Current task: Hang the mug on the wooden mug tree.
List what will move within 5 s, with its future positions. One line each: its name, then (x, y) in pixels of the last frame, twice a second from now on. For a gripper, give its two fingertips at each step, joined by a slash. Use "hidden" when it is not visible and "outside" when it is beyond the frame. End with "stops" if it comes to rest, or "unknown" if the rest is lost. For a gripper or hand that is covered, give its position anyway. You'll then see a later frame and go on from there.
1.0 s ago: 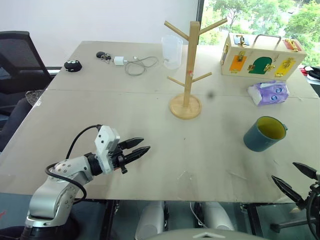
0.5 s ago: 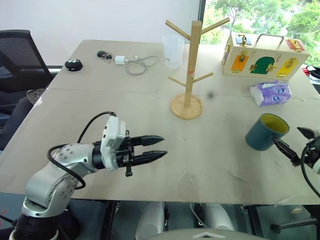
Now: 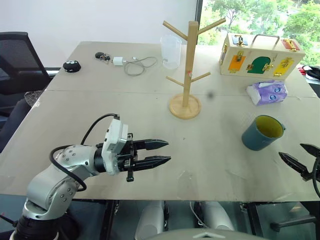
teal mug with green interior: (263, 133) (265, 134) (262, 131) (259, 127) (246, 113) (189, 92) (178, 94) (170, 89) (164, 86) (160, 82) (159, 89)
left gripper: (169, 143)/(171, 158) (170, 142)/(172, 157) (168, 141)/(170, 156) (165, 141)/(169, 156) (158, 134)/(162, 147) (132, 124)/(139, 133) (131, 121)/(139, 130) (118, 119)/(128, 133) (108, 119)/(121, 138) stops
right gripper: (278, 152)/(300, 144) (279, 145)/(301, 139) (271, 138)/(287, 133) (264, 130)/(273, 126) (249, 116)/(254, 112) (197, 89)/(201, 85) (186, 89)/(190, 85) (177, 84)/(181, 80) (170, 82)/(174, 78) (168, 82)/(173, 77) (169, 86)/(175, 77)

